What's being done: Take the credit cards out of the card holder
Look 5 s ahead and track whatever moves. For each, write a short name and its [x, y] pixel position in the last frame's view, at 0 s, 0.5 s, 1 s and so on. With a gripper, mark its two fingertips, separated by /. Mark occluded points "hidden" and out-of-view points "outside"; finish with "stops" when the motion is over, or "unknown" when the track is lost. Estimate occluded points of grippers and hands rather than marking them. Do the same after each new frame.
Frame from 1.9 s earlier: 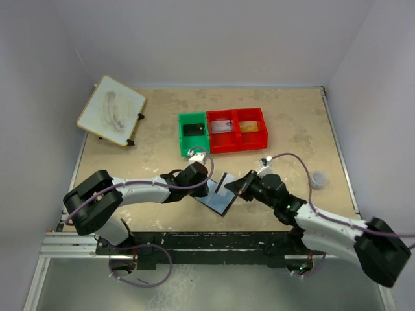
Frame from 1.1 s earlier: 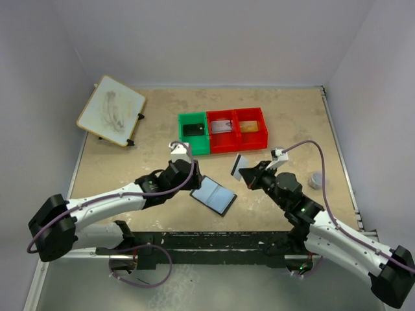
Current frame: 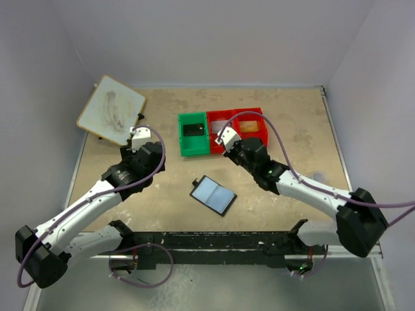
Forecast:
robot's right gripper: [230, 145]/[230, 145] [227, 125]/[227, 125] [225, 121]/[225, 121] [223, 122]/[223, 122] [225, 123]/[225, 122] [225, 128]/[225, 126] [225, 128]/[225, 125] [224, 128]/[225, 125] [220, 132]/[221, 132] [221, 134]/[221, 134] [226, 130]/[226, 130]

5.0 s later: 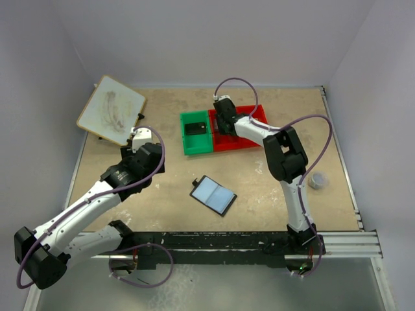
robot's left gripper: [135, 162]/[156, 160] [135, 162]/[156, 160] [135, 162]/[156, 160] [124, 160]/[147, 156] [122, 160]/[144, 155] [123, 160]/[145, 156] stops
robot's right gripper: [226, 130]/[226, 130] [225, 130]/[229, 129] [225, 123]/[234, 122] [196, 179]/[208, 178] [195, 189]/[212, 189] [199, 189]/[210, 188] [196, 188]/[211, 188] [212, 192]/[230, 193] [211, 196]/[228, 197] [213, 194]/[222, 193] [206, 199]/[221, 191]

